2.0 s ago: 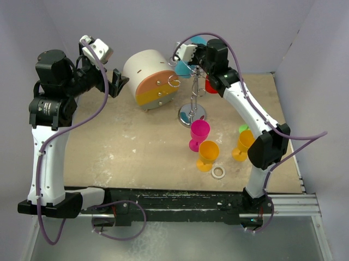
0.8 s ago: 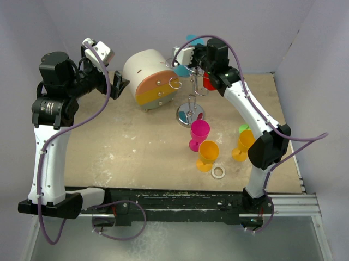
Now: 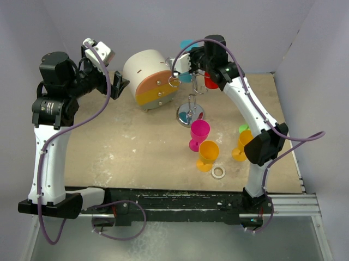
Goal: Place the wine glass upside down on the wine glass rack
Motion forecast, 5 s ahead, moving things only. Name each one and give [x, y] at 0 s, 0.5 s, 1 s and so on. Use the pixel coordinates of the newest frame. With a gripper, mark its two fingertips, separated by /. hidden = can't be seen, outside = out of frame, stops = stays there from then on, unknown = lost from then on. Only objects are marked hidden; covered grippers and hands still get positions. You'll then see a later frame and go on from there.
robot's left gripper: [110, 64]/[129, 80] [110, 64]/[129, 80] [110, 63]/[129, 80] [110, 63]/[129, 80] [110, 63]/[129, 80] [110, 64]/[129, 80] [110, 64]/[129, 80] [110, 64]/[129, 80] [109, 64]/[128, 80] [120, 73]/[137, 88] [157, 102]/[165, 117]
robot's right gripper: [191, 50]/[191, 50] [191, 51]/[191, 50] [192, 51]/[191, 46] [192, 52]/[190, 40] [193, 53]/[191, 34] [194, 53]/[196, 34] [195, 51]/[200, 34] [197, 51]/[203, 34] [198, 49]/[206, 33] [215, 47]/[228, 30] [230, 81]/[246, 66]

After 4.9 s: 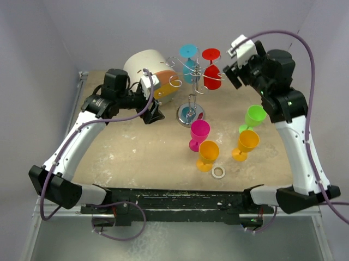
orange wine glass: [208, 156] [208, 156] [208, 156] [208, 156] [208, 161] [195, 138] [190, 116] [184, 100] [179, 93] [176, 93] [168, 95]
robot's left gripper: [156, 101]/[164, 116] [148, 103]/[159, 117] [134, 95]/[147, 108] [133, 96]/[147, 109] [130, 95]/[145, 109] [131, 97]/[145, 110] [132, 93]/[145, 102] [145, 87]/[151, 91] [152, 90]/[156, 93] [157, 94]/[157, 94] [152, 93]/[152, 93]
robot's right gripper: [231, 70]/[249, 55] [215, 133]/[220, 118] [210, 147]/[213, 135] [210, 145]/[211, 140] [207, 148]/[207, 148] [195, 133]/[195, 133] [197, 104]/[197, 104] [194, 86]/[194, 86] [189, 79]/[189, 79] [185, 79]/[185, 79] [185, 94]/[191, 77]

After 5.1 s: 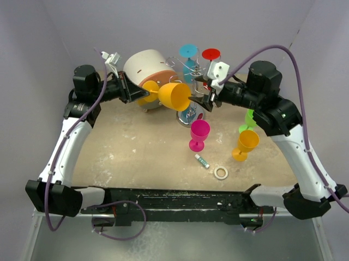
orange wine glass: [167, 96] [143, 82] [141, 88] [146, 89] [159, 83] [168, 77] [176, 70] [176, 69] [172, 69] [173, 75] [172, 78]
robot's left gripper: [149, 92]/[149, 92] [123, 79]/[123, 79] [113, 70]/[113, 70] [136, 71]/[136, 71] [154, 67]/[154, 67] [169, 62]/[169, 62] [177, 59]/[177, 59] [172, 55]/[172, 55] [168, 55]/[168, 55] [167, 58]/[167, 58] [170, 65]/[170, 67]
robot's right gripper: [188, 97]/[194, 79] [210, 95]/[220, 77] [217, 82]/[230, 68] [223, 83]/[237, 68] [223, 83]/[237, 68] [226, 83]/[240, 68] [227, 84]/[242, 69] [226, 84]/[240, 69] [225, 84]/[239, 69] [225, 85]/[239, 70] [226, 87]/[240, 73]

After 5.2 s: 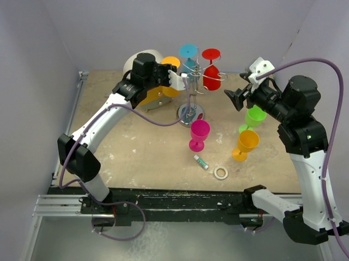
pink wine glass: [199, 135] [199, 135] [199, 135] [199, 135] [199, 135] [199, 135] [203, 136] [203, 125] [186, 125] [173, 106] [172, 101]
robot's left gripper: [170, 65]/[170, 69] [167, 65]/[168, 72] [154, 67]/[157, 78] [129, 83]/[136, 95] [121, 83]/[133, 98] [123, 84]/[136, 99] [124, 87]/[137, 102] [119, 84]/[136, 100] [118, 82]/[136, 91] [134, 90]/[143, 93] [151, 98]/[154, 99]
robot's right gripper: [225, 89]/[240, 74] [225, 91]/[239, 76] [227, 98]/[242, 83] [217, 120]/[225, 110] [201, 126]/[207, 119] [205, 124]/[209, 120] [210, 126]/[211, 124] [208, 114]/[208, 114] [191, 112]/[191, 112] [180, 92]/[180, 92] [180, 88]/[180, 88]

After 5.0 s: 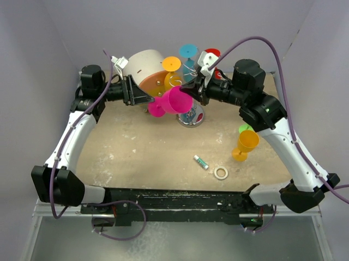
pink wine glass: [172, 101] [173, 98] [172, 100] [170, 102] [168, 99] [176, 100] [189, 100] [187, 94] [182, 90] [178, 92] [176, 95]
robot's left gripper: [151, 99]/[154, 99] [155, 101]/[156, 101] [155, 101]/[155, 101] [149, 96]/[149, 96] [143, 83]/[143, 83] [162, 81]/[162, 81] [184, 84]/[184, 84] [184, 78]/[184, 78] [177, 75]/[177, 75] [173, 78]/[173, 78] [172, 80]/[172, 80]
robot's right gripper: [180, 87]/[180, 87] [181, 85]/[181, 85] [182, 86]/[182, 86] [188, 94]/[195, 80] [210, 86]/[221, 70] [219, 79]/[236, 67] [228, 74]/[244, 65] [226, 76]/[241, 66] stops

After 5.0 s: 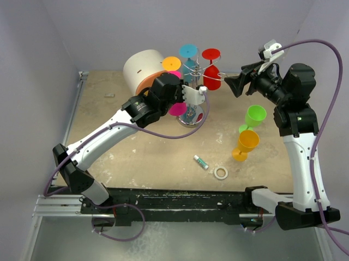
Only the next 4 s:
orange wine glass: [245, 145] [245, 145] [245, 145] [245, 145] [245, 145] [245, 145] [245, 145] [245, 145] [242, 135]
robot's left gripper: [171, 80]/[171, 80] [175, 83]/[175, 83] [178, 84]/[178, 84] [179, 88]/[180, 91] [178, 86]/[180, 102] [174, 86]/[178, 110] [173, 89]/[177, 112] stops
robot's right gripper: [226, 77]/[241, 67] [226, 78]/[241, 68] [233, 77]/[250, 67] [245, 84]/[265, 74] [247, 96]/[265, 86] [251, 127]/[266, 120] [253, 134]/[263, 130] [255, 135]/[257, 134] [252, 128]/[252, 128]

